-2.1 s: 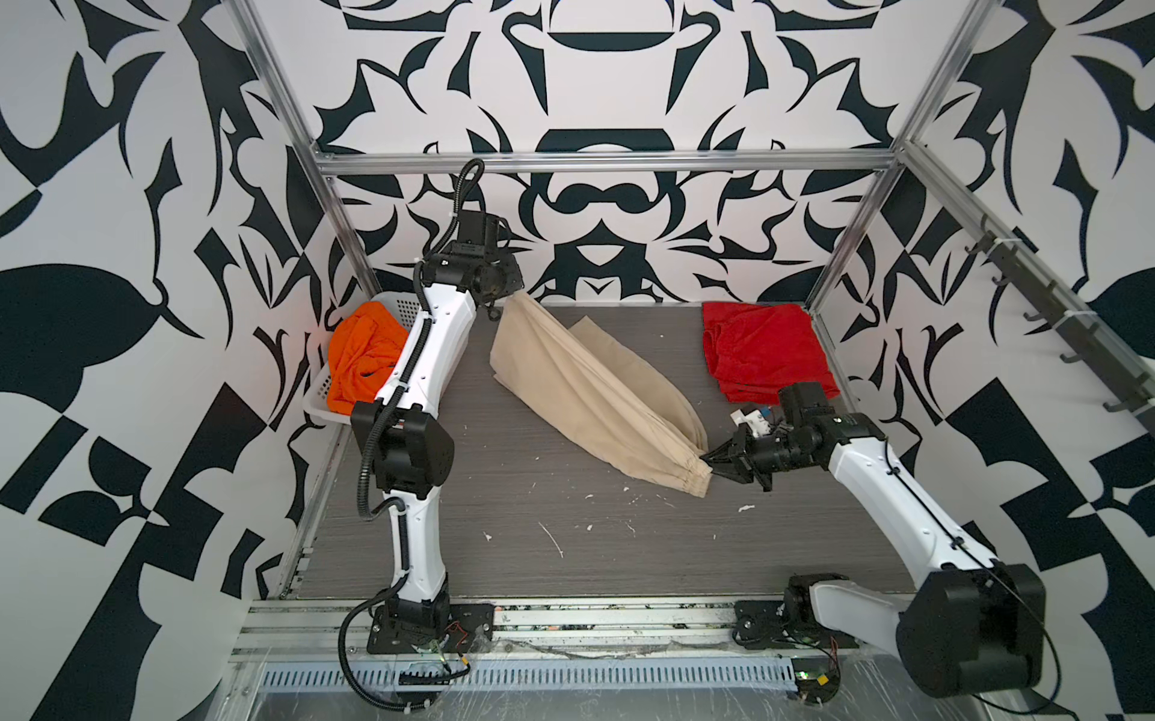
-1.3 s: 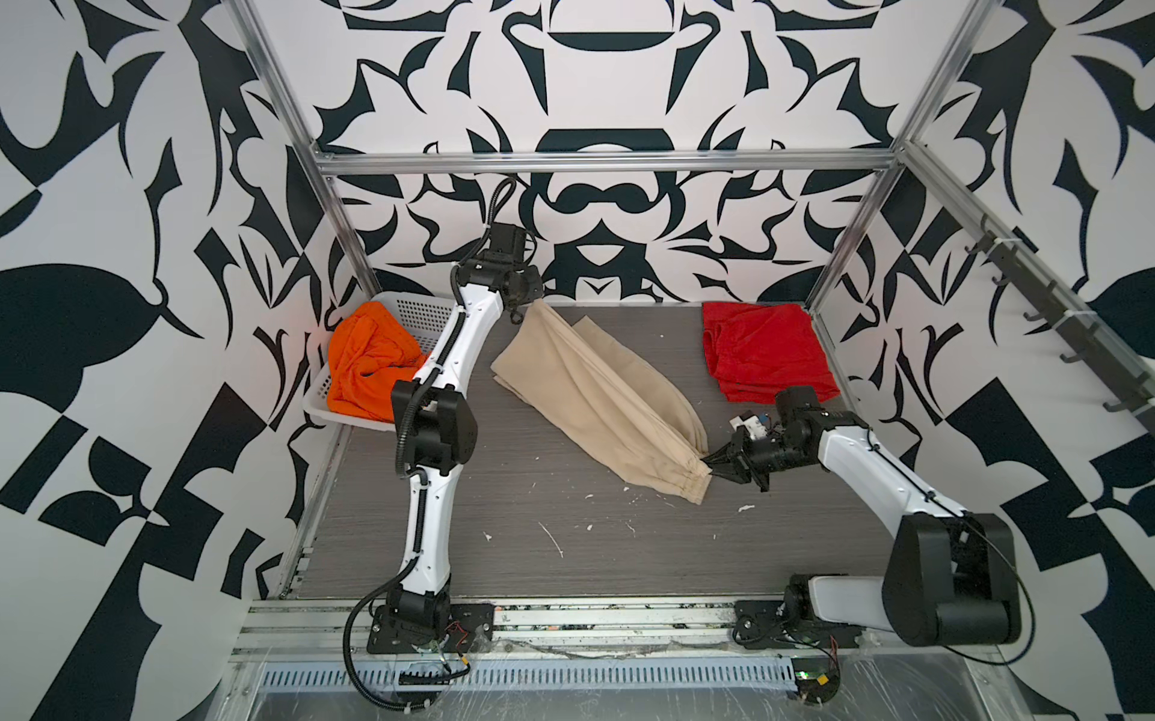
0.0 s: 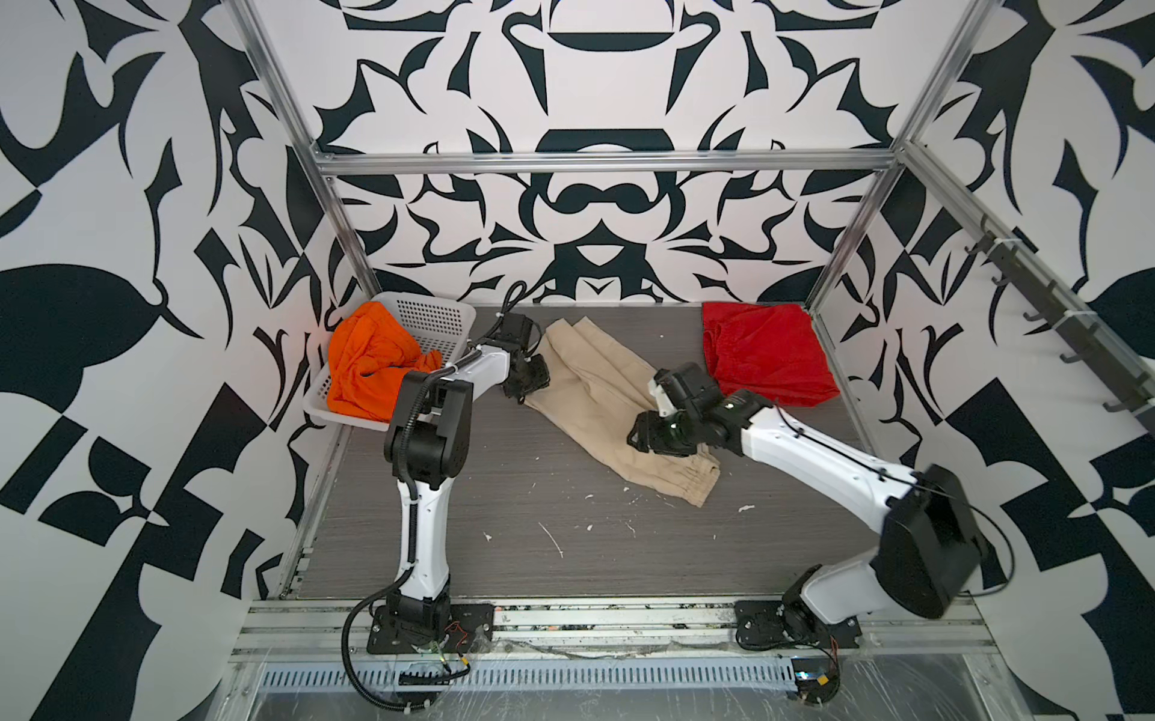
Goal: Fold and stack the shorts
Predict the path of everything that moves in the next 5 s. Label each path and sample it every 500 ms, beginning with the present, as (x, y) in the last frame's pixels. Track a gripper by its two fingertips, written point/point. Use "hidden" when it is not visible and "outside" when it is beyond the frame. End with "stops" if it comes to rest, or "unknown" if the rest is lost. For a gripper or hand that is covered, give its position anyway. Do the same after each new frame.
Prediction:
beige shorts: (619, 409) (621, 409) (614, 420) (605, 435) (603, 438) stops
robot's left gripper: (534, 387)/(548, 381) (531, 391)/(544, 385) (523, 406)/(537, 400) (523, 452)/(540, 444) (568, 393)/(582, 387) (552, 383)/(565, 376) (529, 360)/(543, 351) (567, 438)/(587, 432) (687, 436)/(709, 458) (720, 468)/(726, 505) (706, 469)/(710, 481)
robot's right gripper: (627, 438)/(648, 441) (579, 407)/(598, 406) (669, 355)/(687, 361) (640, 422)/(658, 423) (628, 462)/(645, 465) (631, 469)/(646, 471) (634, 457)/(652, 460) (685, 410)/(700, 421) (764, 435)/(771, 455) (761, 441)/(767, 461) (751, 449)/(759, 470)

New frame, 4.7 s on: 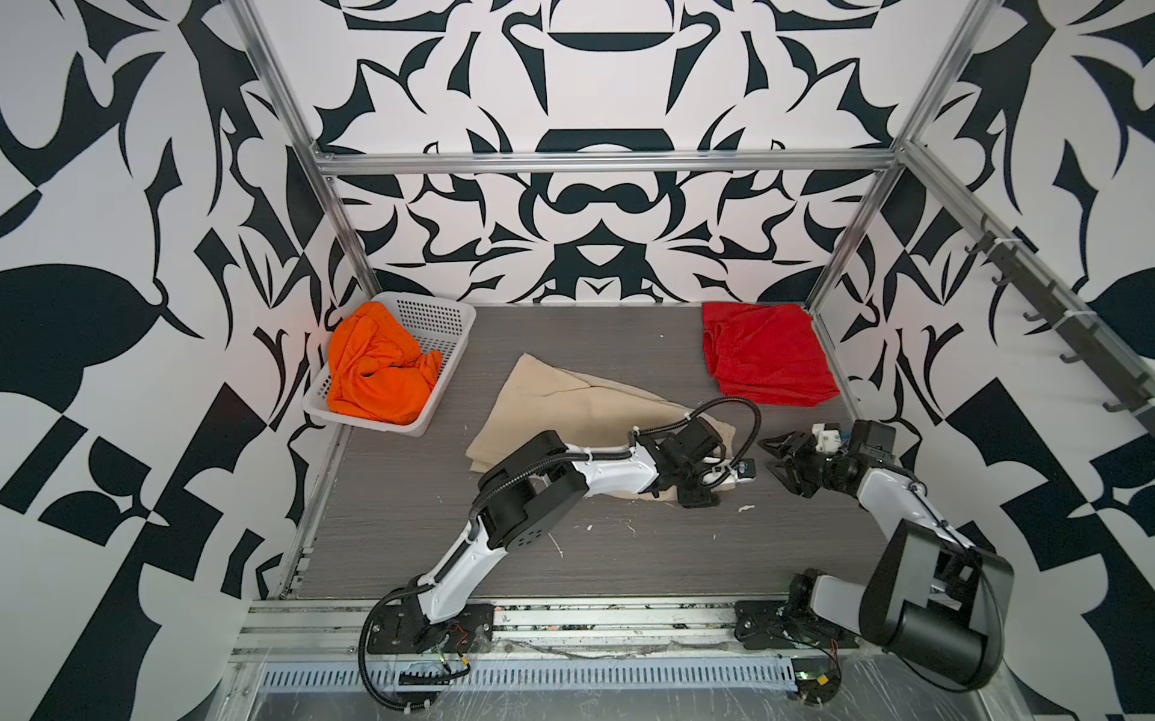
beige shorts: (599, 436) (593, 434) (587, 431) (587, 431) (590, 433) (599, 438) (605, 443) (609, 450) (622, 445) (639, 440) (646, 437)
robot's left gripper: (713, 468)/(717, 499) (703, 463)/(708, 473) (707, 448)/(714, 457) (708, 451)/(714, 460) (699, 437)/(717, 465) (650, 391)/(673, 398) (614, 398)/(637, 395) (557, 391)/(585, 383) (535, 472)/(560, 457) (513, 486)/(537, 468) (531, 478)/(549, 463)
robot's right gripper: (760, 442)/(767, 462) (739, 443)/(749, 474) (728, 429)/(737, 466) (714, 422)/(722, 459) (696, 433)/(704, 464) (705, 466)/(708, 471) (710, 468)/(712, 470) (726, 456)/(728, 458) (730, 446)/(732, 448) (758, 406)/(760, 407) (728, 378)/(731, 378)

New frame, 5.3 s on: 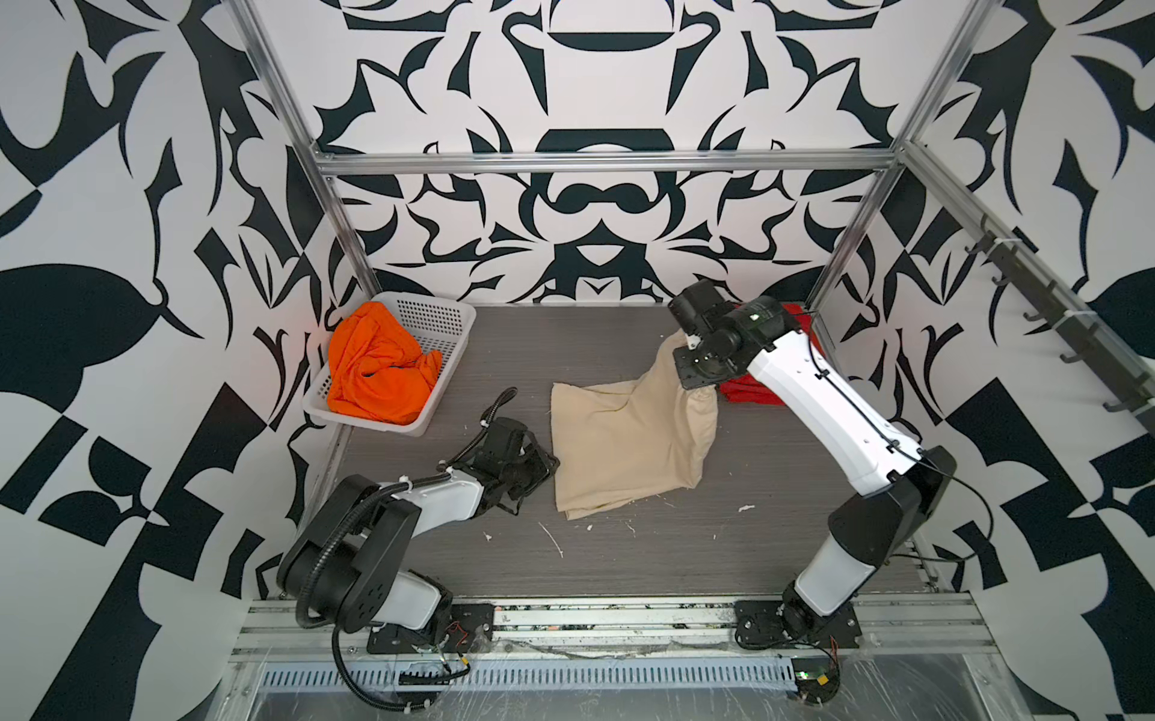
beige shorts: (637, 434) (621, 446) (617, 450) (616, 451) (614, 451) (613, 444) (608, 445) (601, 454) stops
robot's left gripper: (547, 473)/(559, 463) (566, 464)/(573, 458) (564, 464)/(574, 456) (533, 458)/(546, 448) (542, 432)/(553, 425) (564, 441)/(571, 437) (556, 443)/(566, 437) (579, 421)/(605, 425) (655, 480)/(671, 512) (645, 484)/(657, 515) (649, 496)/(653, 505)
robot's right gripper: (692, 370)/(695, 370) (631, 390)/(633, 389) (590, 417)/(592, 416) (552, 450)/(573, 444) (569, 405)/(594, 403) (626, 442)/(645, 446) (623, 471)/(641, 475) (643, 427)/(662, 433) (697, 440)/(713, 455) (692, 445)/(707, 461) (676, 447)/(689, 467)

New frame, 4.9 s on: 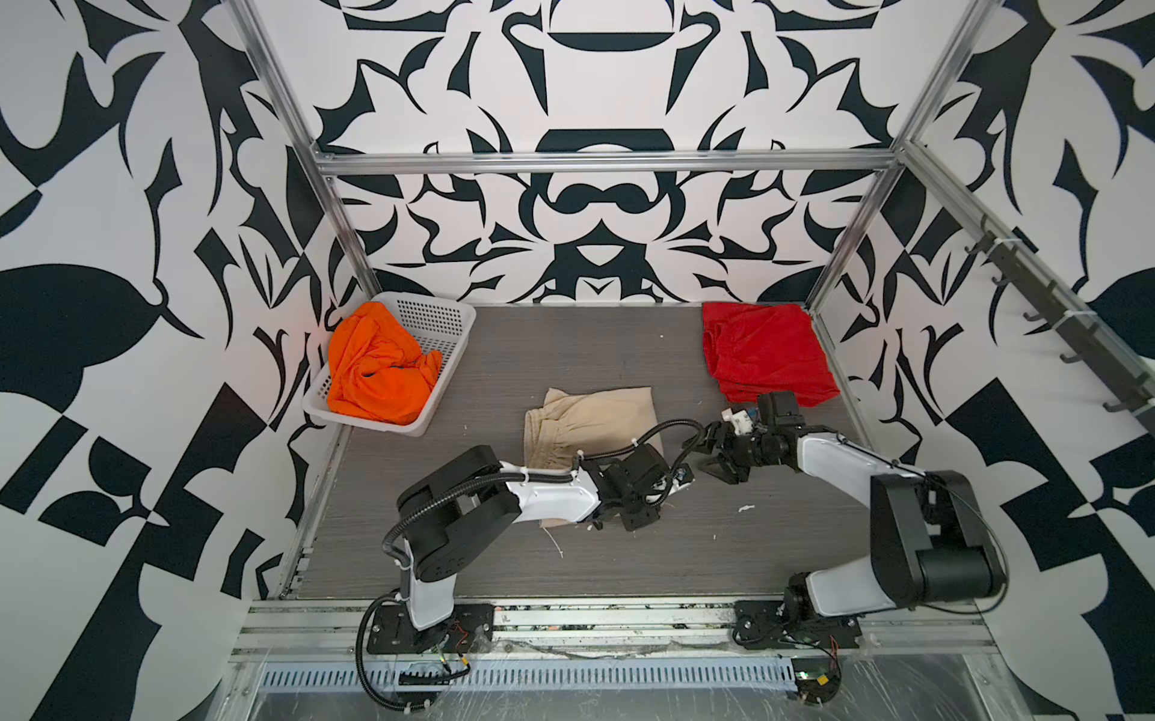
beige shorts: (594, 456) (597, 458) (596, 460) (613, 450) (647, 420) (677, 381) (698, 352) (706, 327) (718, 312) (734, 323) (738, 332)
robot's left gripper: (650, 496)/(654, 506) (660, 482)/(664, 490) (660, 482)/(664, 492) (637, 459)/(660, 492) (578, 431)/(612, 452) (564, 429)/(600, 448) (563, 421)/(600, 440) (562, 421)/(599, 440) (561, 421)/(597, 440) (567, 416)/(603, 435) (570, 414)/(606, 434)
robot's right gripper: (682, 446)/(696, 465) (646, 446)/(658, 466) (633, 447)/(635, 451) (643, 431)/(643, 431) (667, 390)/(667, 390) (692, 346)/(692, 346) (710, 314)/(710, 314) (715, 286)/(715, 286) (728, 272)/(728, 272) (744, 278)/(744, 278) (746, 289)/(746, 289)

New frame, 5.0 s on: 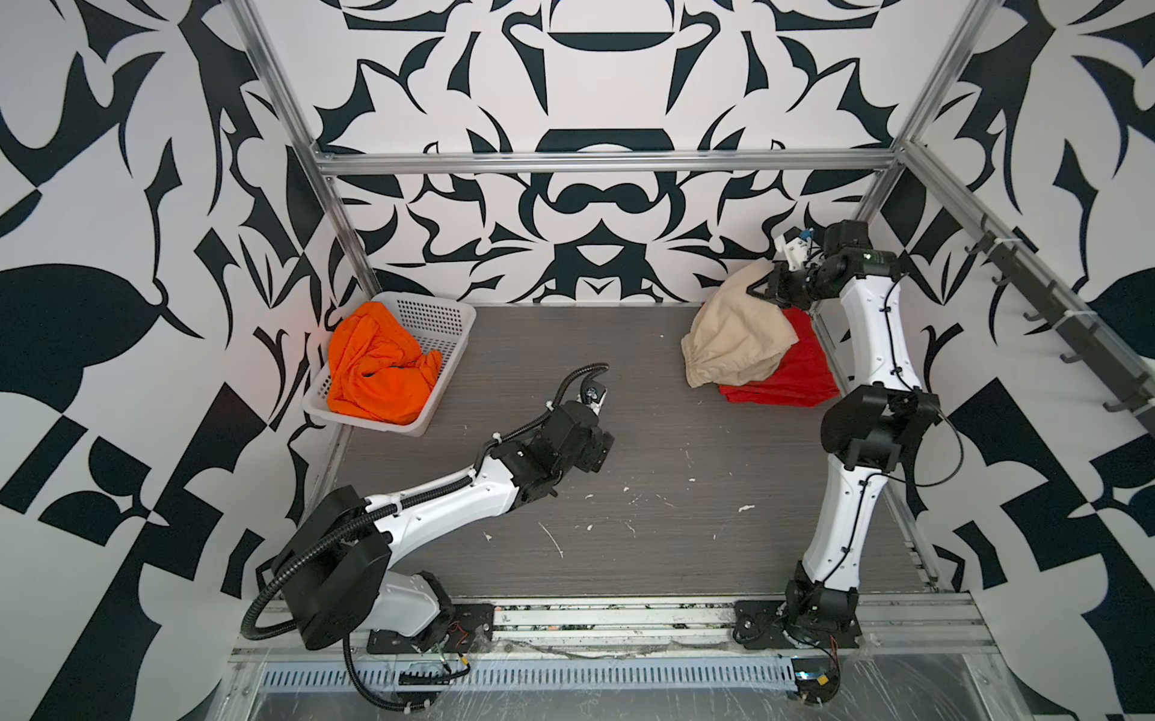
beige shorts: (738, 332) (683, 333) (677, 353) (698, 351) (706, 339) (727, 345) (744, 348) stops
robot's left gripper: (570, 414)/(606, 434) (573, 411)/(609, 431) (573, 411)/(609, 431) (574, 413)/(610, 432) (579, 410)/(614, 430) (579, 410)/(614, 430) (580, 410)/(616, 430) (583, 406)/(618, 426) (582, 405)/(618, 424) (555, 392)/(594, 403) (427, 373)/(475, 359)
robot's right gripper: (746, 289)/(746, 289) (693, 275)/(694, 275) (689, 308)/(689, 308) (721, 304)/(721, 305) (722, 291)/(722, 291) (750, 287)/(750, 287) (797, 330)/(798, 330) (788, 346)/(812, 361) (794, 313)/(825, 322) (766, 355)/(793, 367) (720, 317)/(763, 323)

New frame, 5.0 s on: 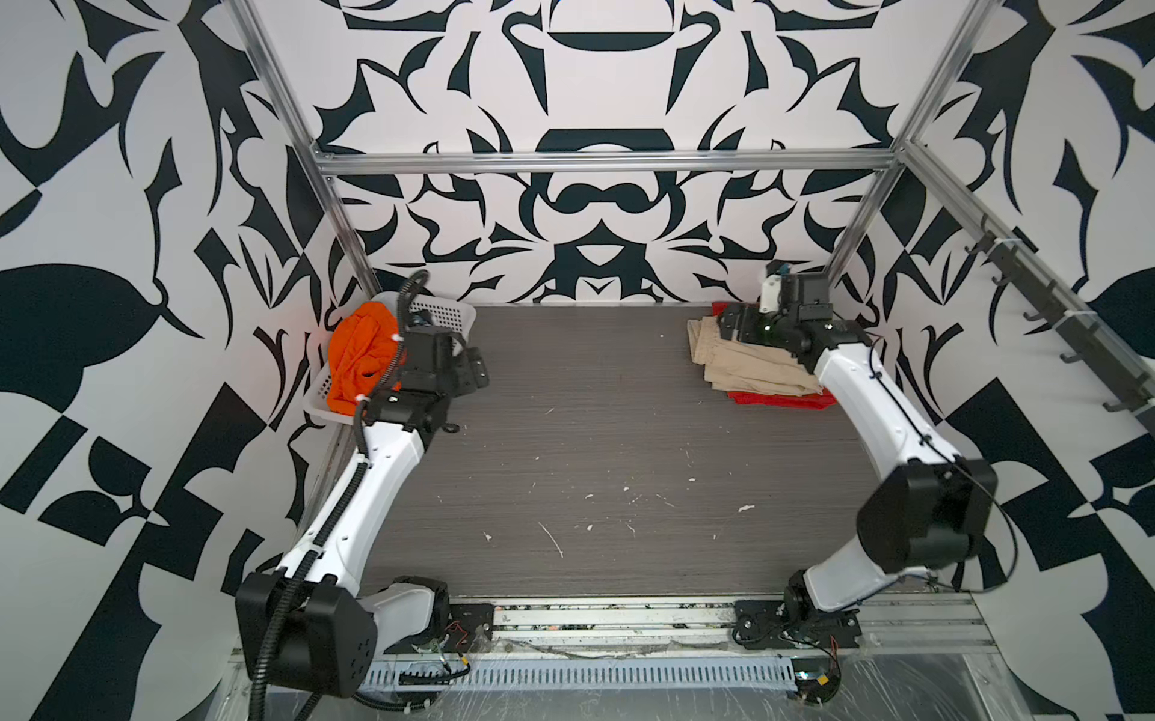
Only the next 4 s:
orange shorts: (381, 366) (383, 366) (391, 359) (407, 337) (500, 356) (534, 417) (538, 429) (544, 417) (574, 357)
robot's left gripper: (427, 373)/(475, 359) (370, 392)/(412, 368) (389, 393)/(403, 385) (404, 306)/(406, 305) (524, 308)/(526, 308) (510, 406)/(542, 400) (495, 439)/(532, 426) (509, 431)/(521, 426) (564, 330)/(565, 330)
robot's right gripper: (720, 317)/(763, 323) (630, 390)/(669, 383) (622, 395)/(660, 388) (618, 392)/(656, 386) (636, 368)/(675, 362) (636, 414)/(674, 409) (584, 473)/(619, 468) (560, 437)/(563, 436) (600, 331)/(601, 331)

